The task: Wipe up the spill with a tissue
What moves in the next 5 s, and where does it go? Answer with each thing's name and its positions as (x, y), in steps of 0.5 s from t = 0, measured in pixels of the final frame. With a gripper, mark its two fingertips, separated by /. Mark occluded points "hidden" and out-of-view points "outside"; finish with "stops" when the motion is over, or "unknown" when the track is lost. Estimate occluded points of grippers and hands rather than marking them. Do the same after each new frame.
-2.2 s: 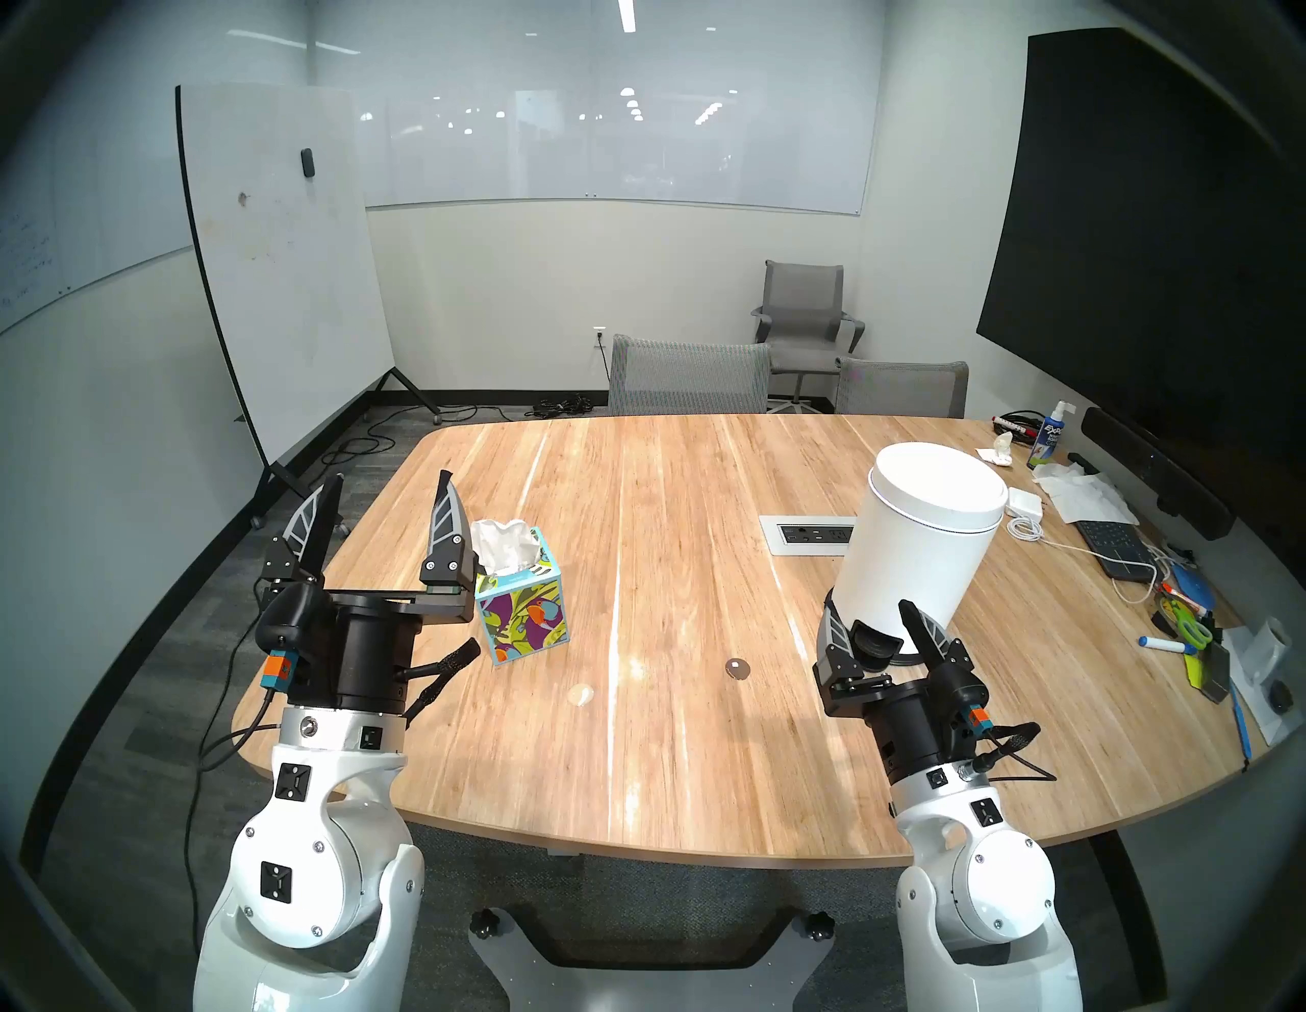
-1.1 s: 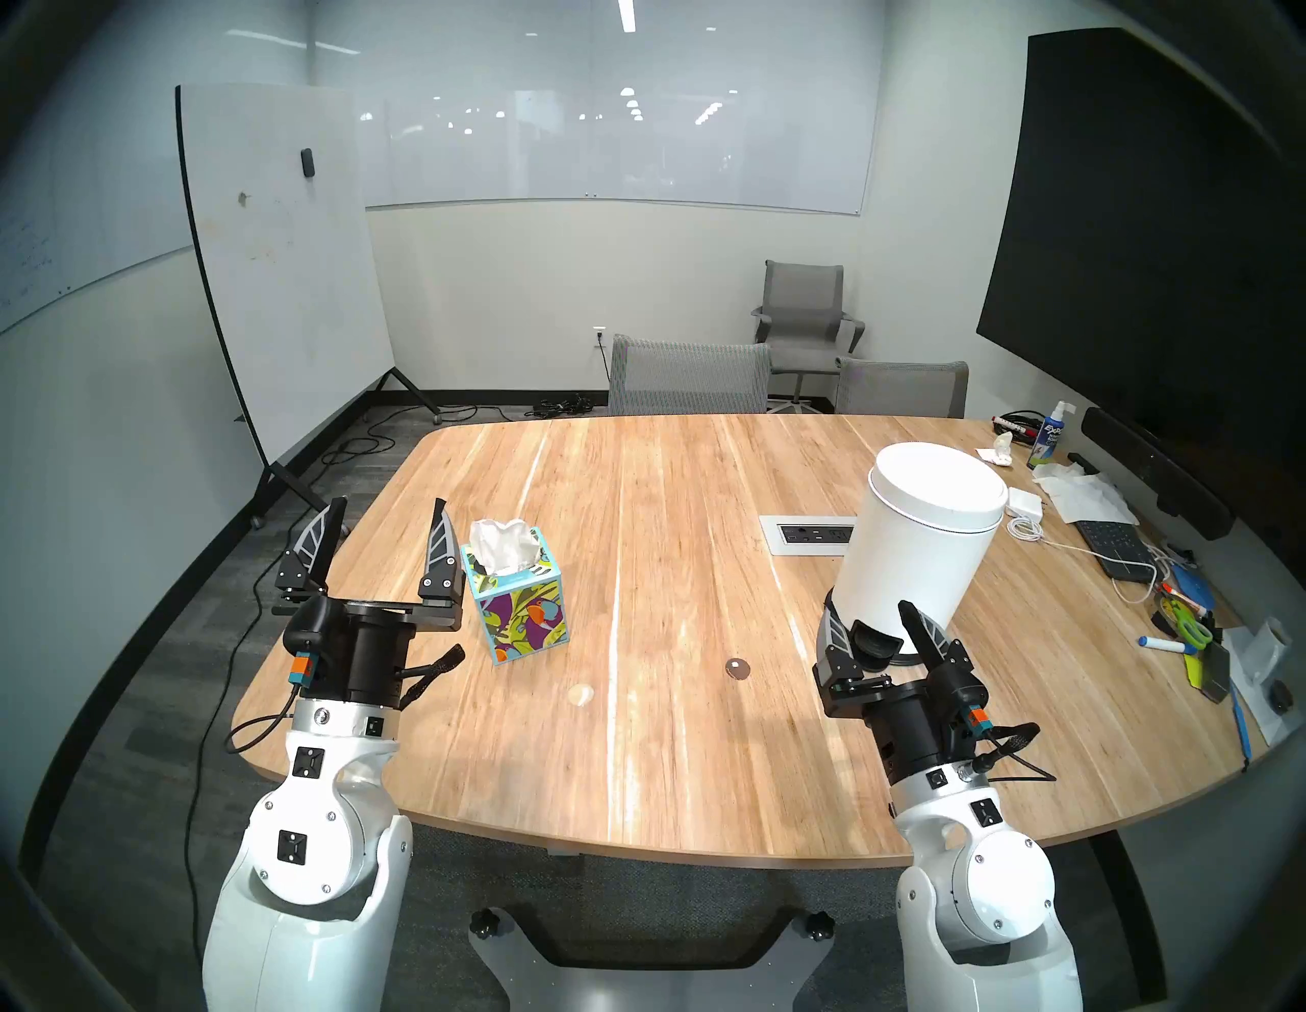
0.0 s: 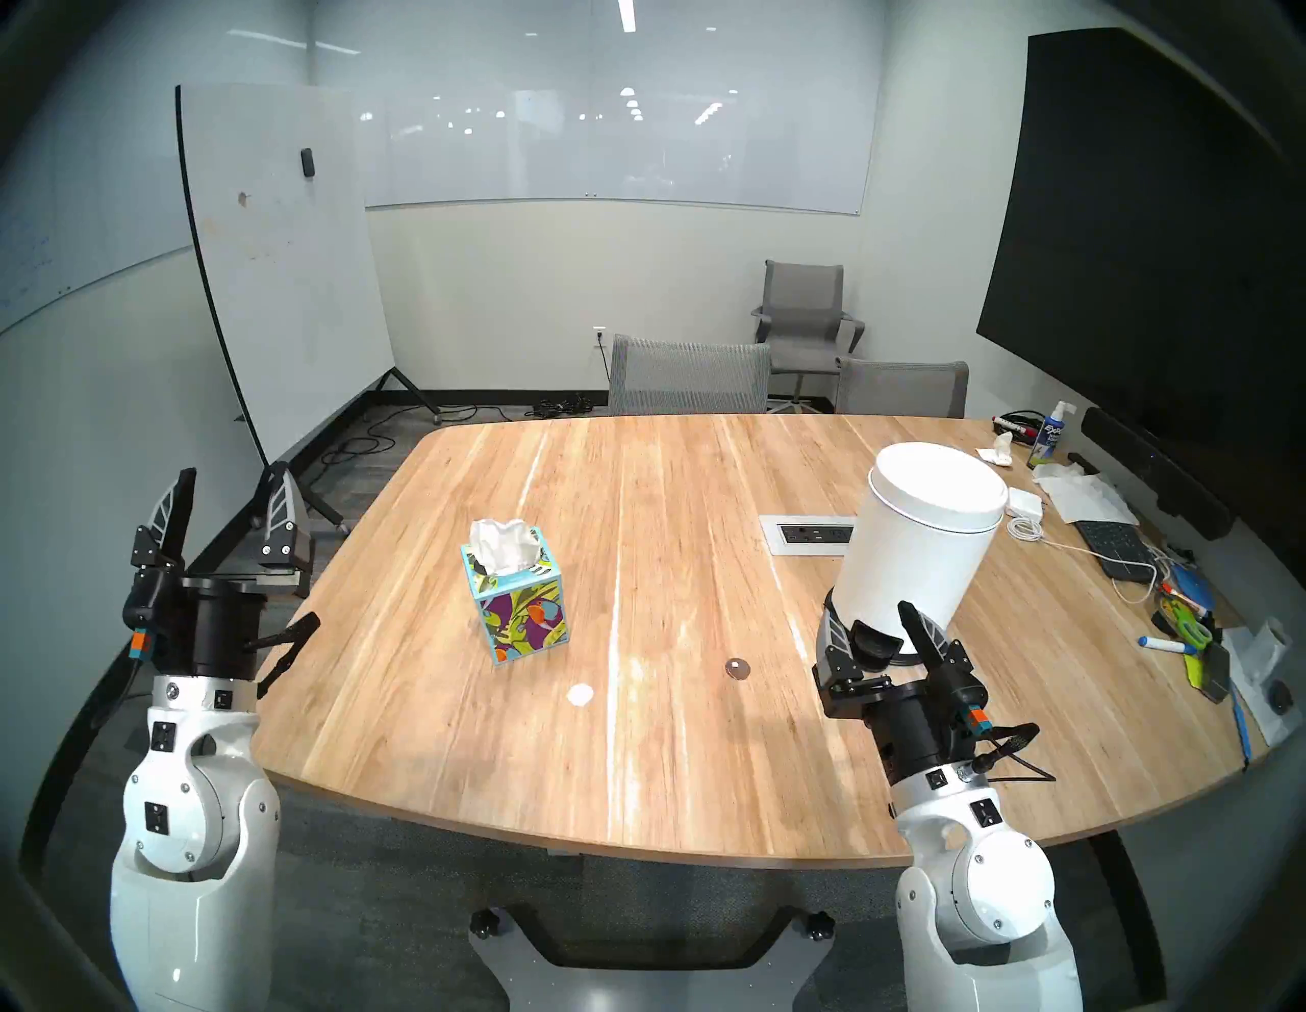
robot's left gripper: (192, 465)/(277, 460) (265, 496)/(354, 498) (258, 491)/(348, 492) stops
robot's right gripper: (896, 603)/(827, 605) (896, 603)/(827, 605) (897, 603)/(828, 604) (907, 573)/(840, 573) (832, 547)/(767, 556) (792, 537)/(731, 552) (734, 513)/(675, 534) (692, 497)/(634, 523) (648, 495)/(591, 524) (611, 486)/(554, 521) (590, 497)/(538, 536)

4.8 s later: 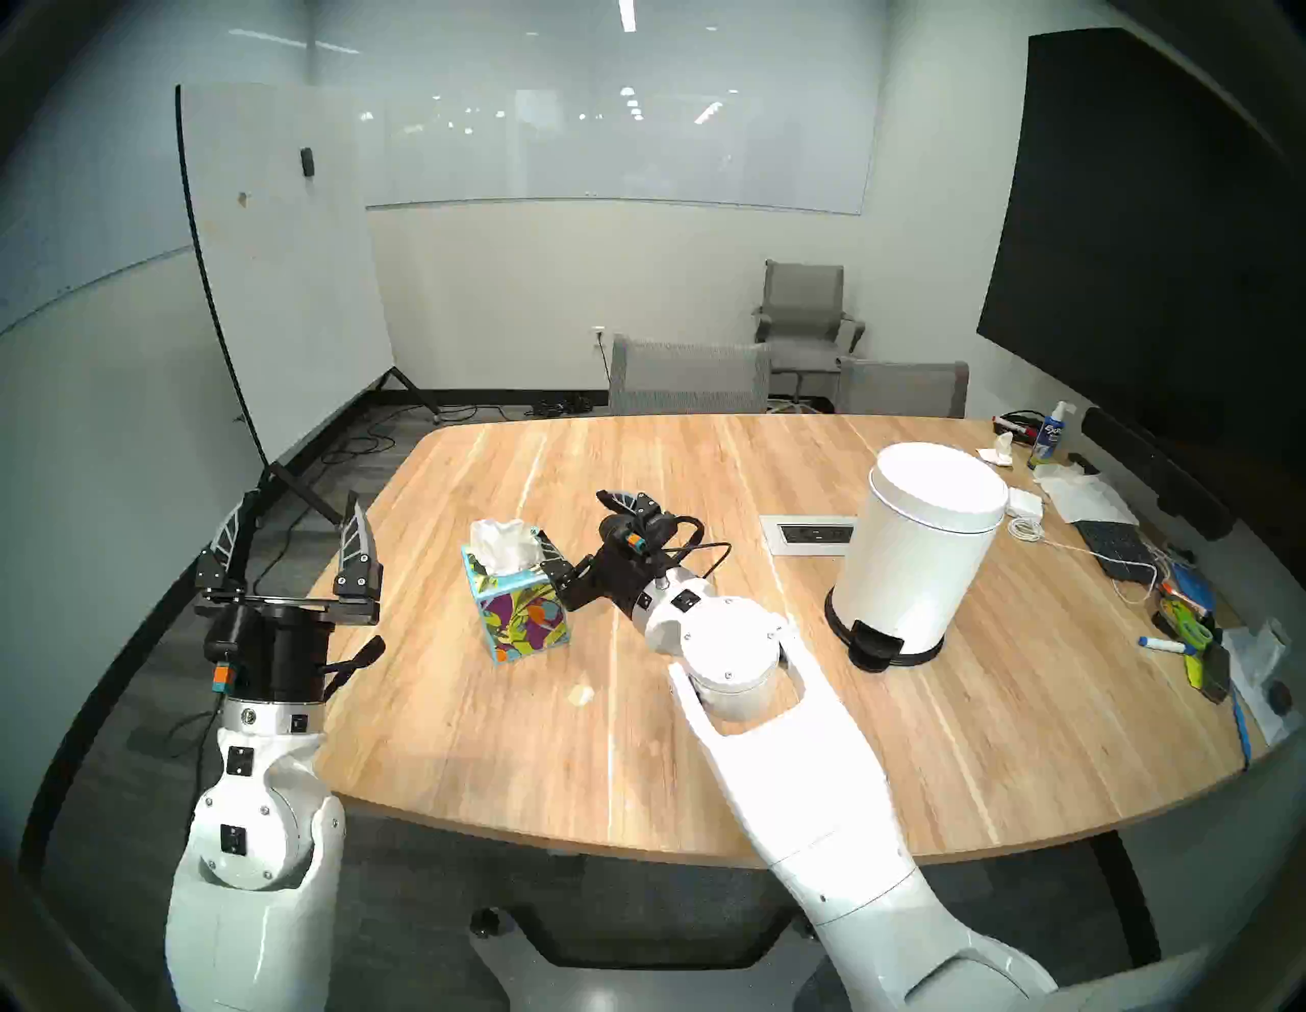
robot's right gripper: (596, 495)/(542, 533) (566, 487)/(515, 528) (548, 471)/(498, 513) (528, 477)/(480, 519) (519, 479)/(470, 519) (524, 499)/(476, 535) (526, 522)/(480, 558) (526, 520)/(481, 556) (519, 514)/(475, 551) (511, 521)/(475, 551) (507, 525)/(480, 547)

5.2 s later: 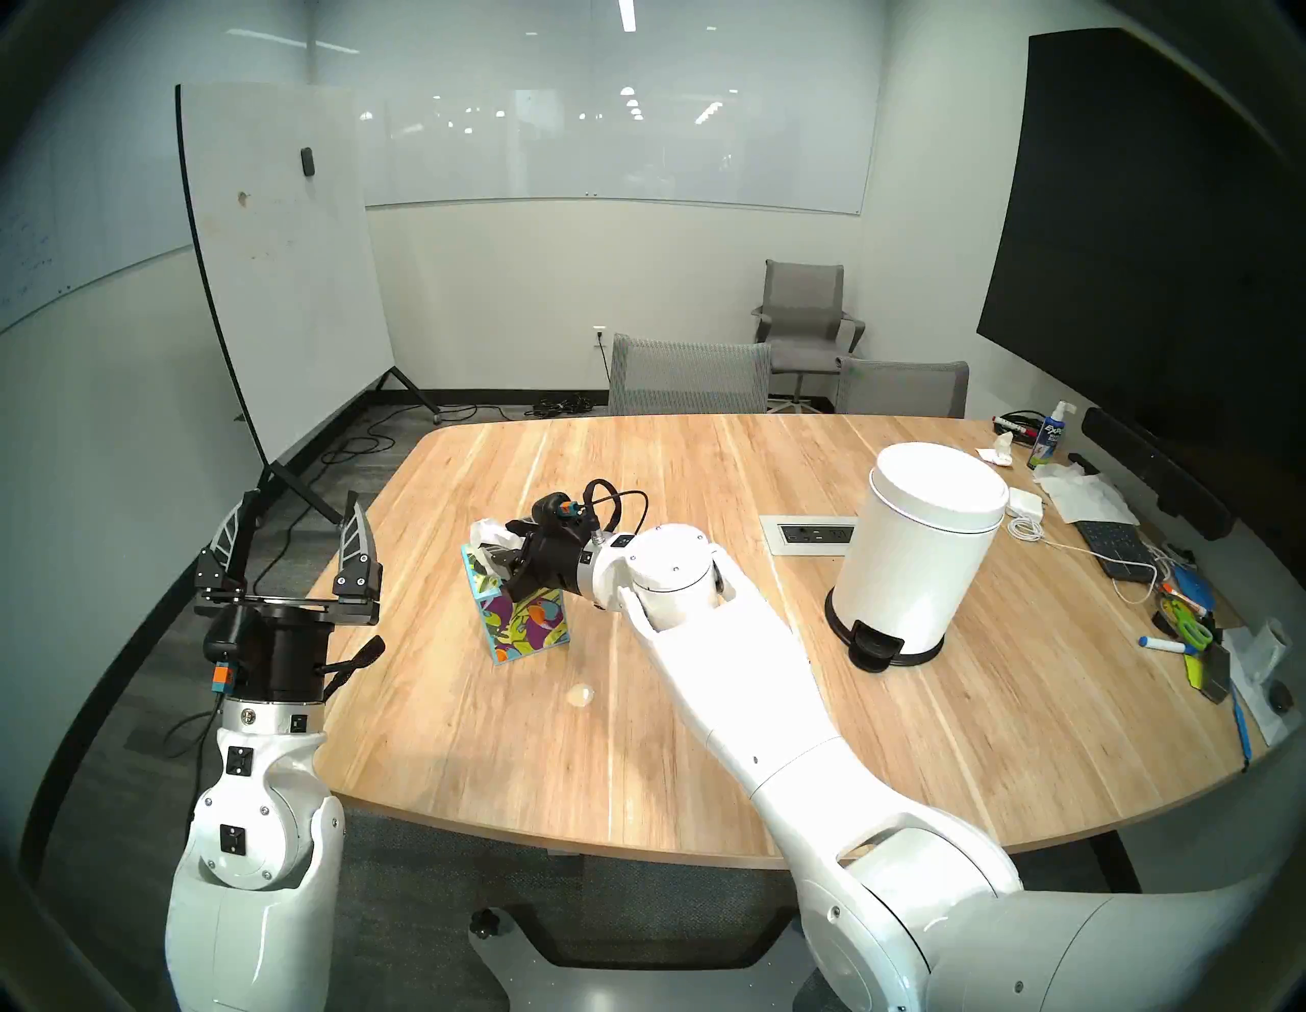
white tissue: (498, 545) (495, 548) (494, 539) (493, 528) (503, 527) (518, 535) (530, 537) (526, 523) (519, 485) (521, 471) (531, 479)
robot's right gripper: (506, 526)/(479, 548) (509, 543)/(483, 566) (503, 534)/(502, 535) (497, 515)/(495, 517) (517, 514)/(515, 516) (530, 526)/(528, 527) (548, 533)/(546, 535) (549, 523)/(547, 525) (537, 440)/(535, 442) (537, 421)/(535, 423) (553, 446)/(551, 448)

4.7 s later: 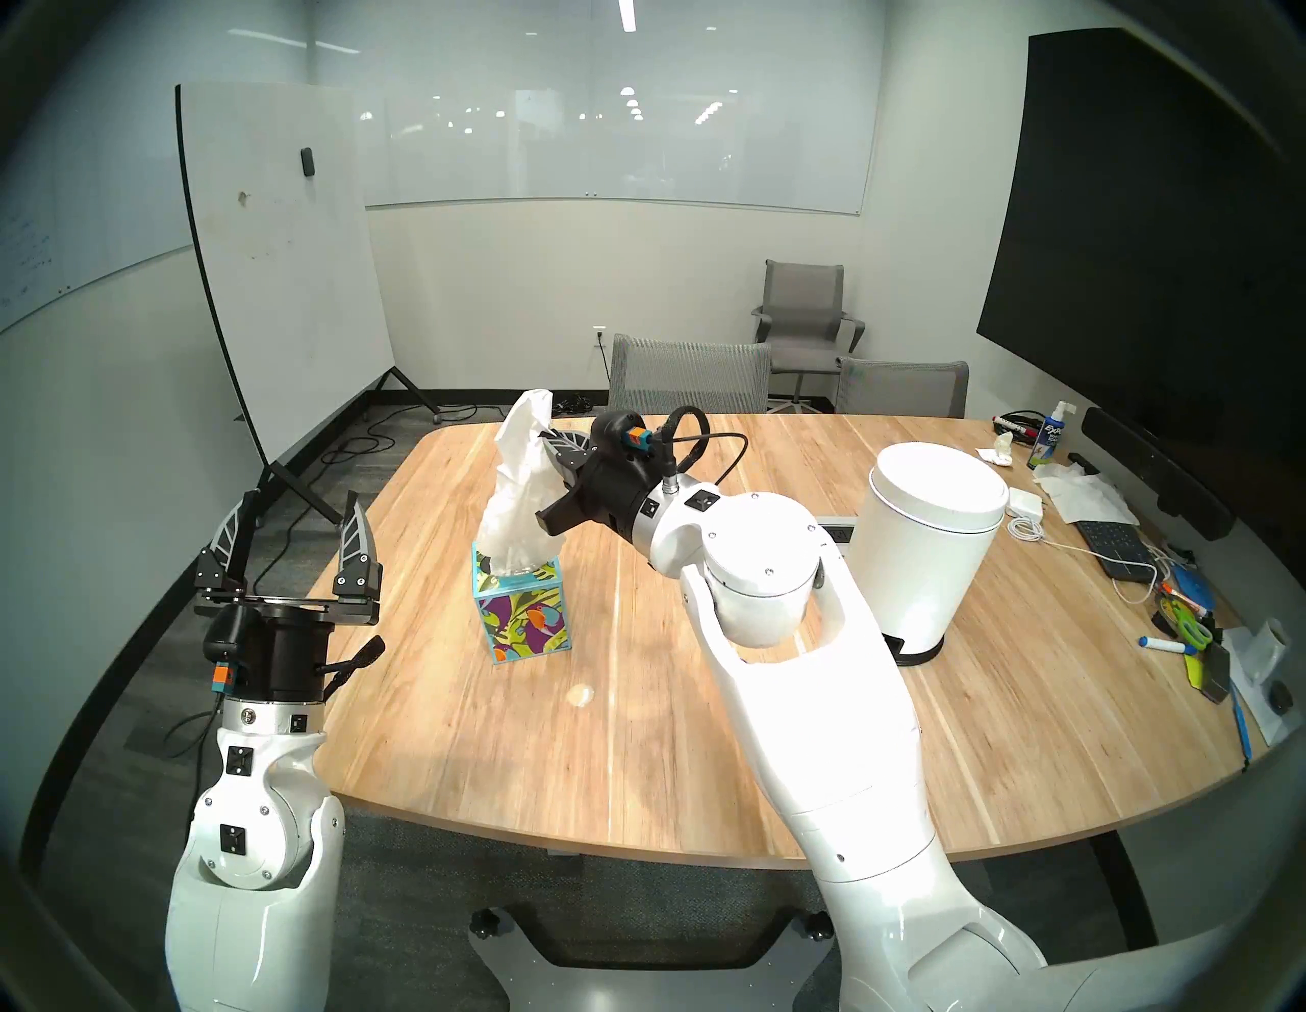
white tissue: (522, 475) (537, 482) (552, 488) (571, 491) (590, 499) (601, 529) (606, 579) (603, 635) (591, 665) (588, 684) (590, 696)
robot's right gripper: (546, 435)/(543, 436) (560, 448)/(558, 449) (588, 462)/(586, 464) (610, 458)/(608, 459) (636, 464)/(633, 465) (640, 494)/(638, 495) (643, 547)/(640, 548) (631, 606)/(629, 607) (609, 630)/(607, 632) (609, 658)/(608, 659) (601, 689)/(599, 690)

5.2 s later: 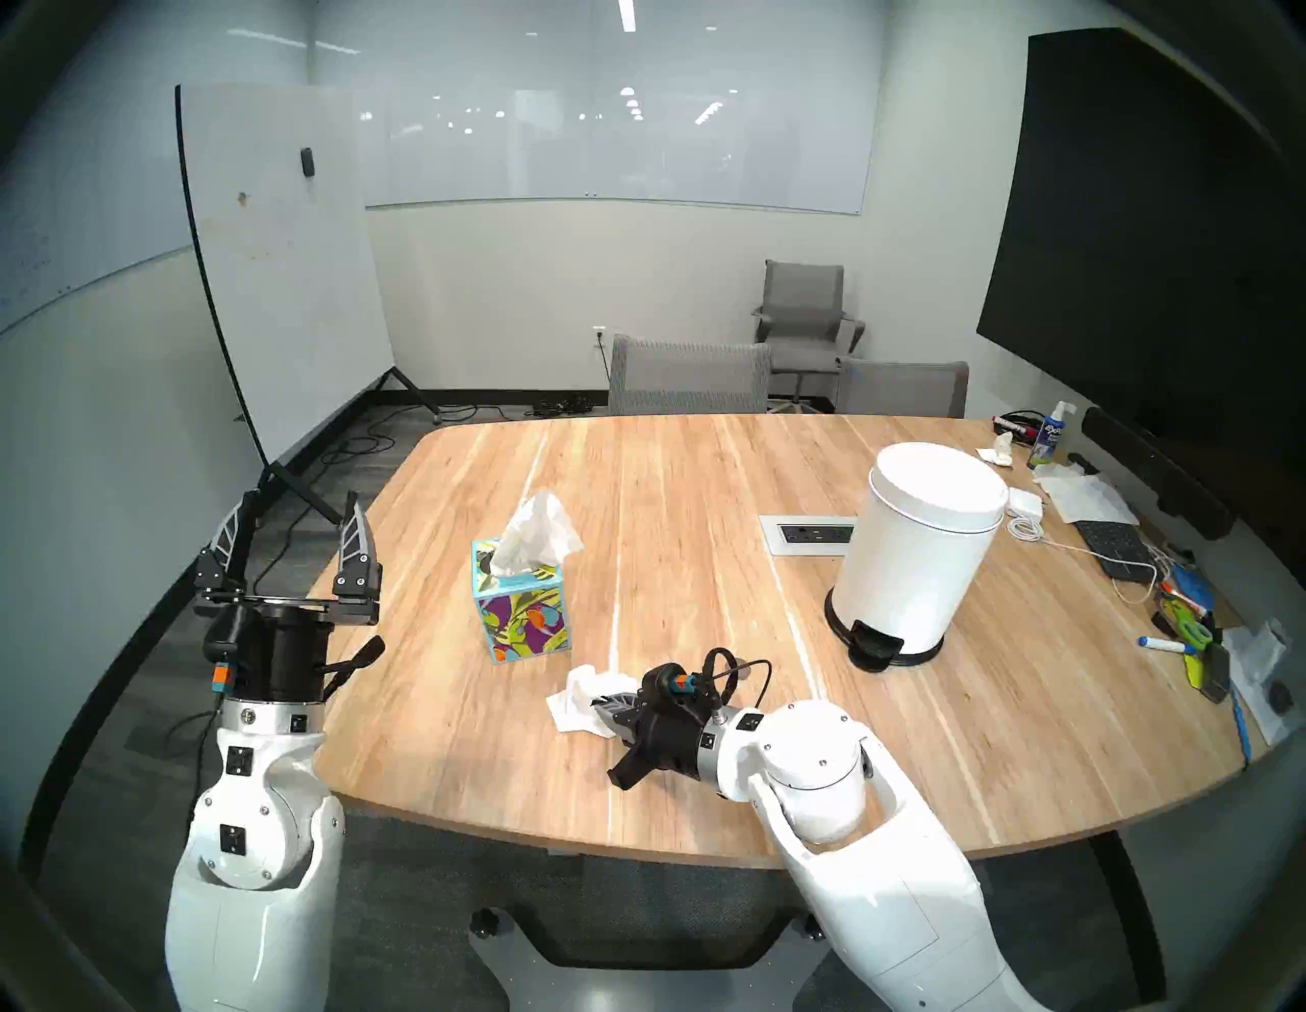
white tissue: (592, 700) (599, 692) (606, 684) (614, 671) (614, 670) (614, 668) (611, 668) (603, 671) (622, 661) stops
robot's right gripper: (598, 703)/(596, 705) (592, 701)/(591, 703) (572, 721)/(570, 723) (594, 700)/(593, 701) (565, 704)/(563, 706) (582, 702)/(580, 703) (575, 698)/(574, 700) (559, 704)/(557, 705) (602, 693)/(601, 695) (614, 689)/(612, 690) (595, 687)/(593, 689)

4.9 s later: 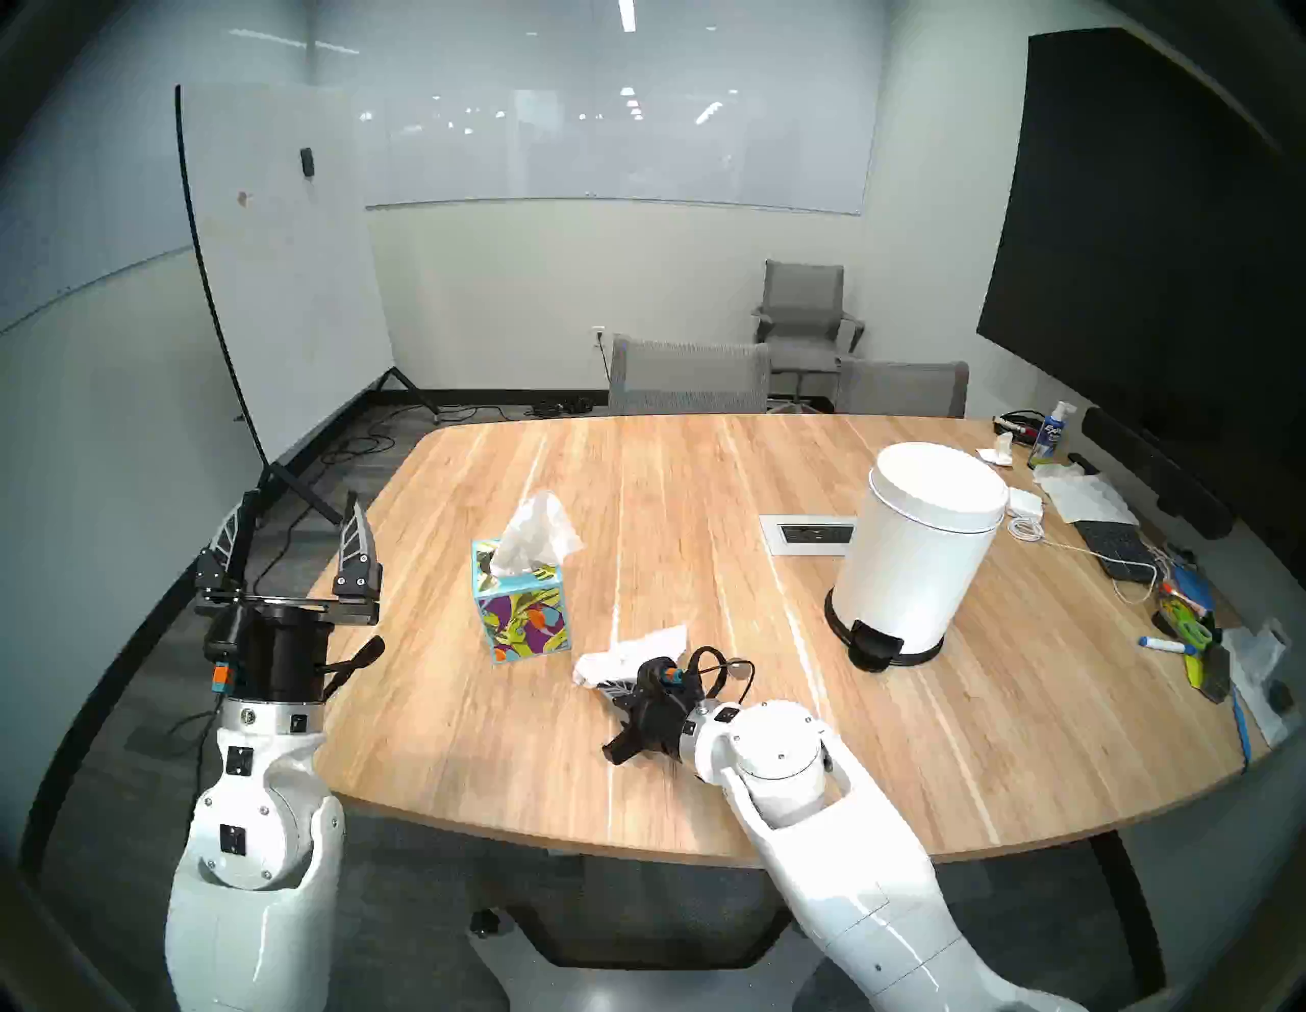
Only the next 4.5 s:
white tissue: (629, 661) (616, 655) (603, 650) (616, 639) (628, 634) (640, 635) (652, 637) (664, 641) (674, 646) (685, 651)
robot's right gripper: (602, 686)/(600, 688) (567, 686)/(566, 687) (564, 683)/(563, 685) (584, 662)/(583, 663) (599, 646)/(598, 647) (619, 625)/(617, 626) (642, 645)/(640, 646) (679, 659)/(678, 660) (705, 681)/(703, 682) (720, 688)/(718, 689)

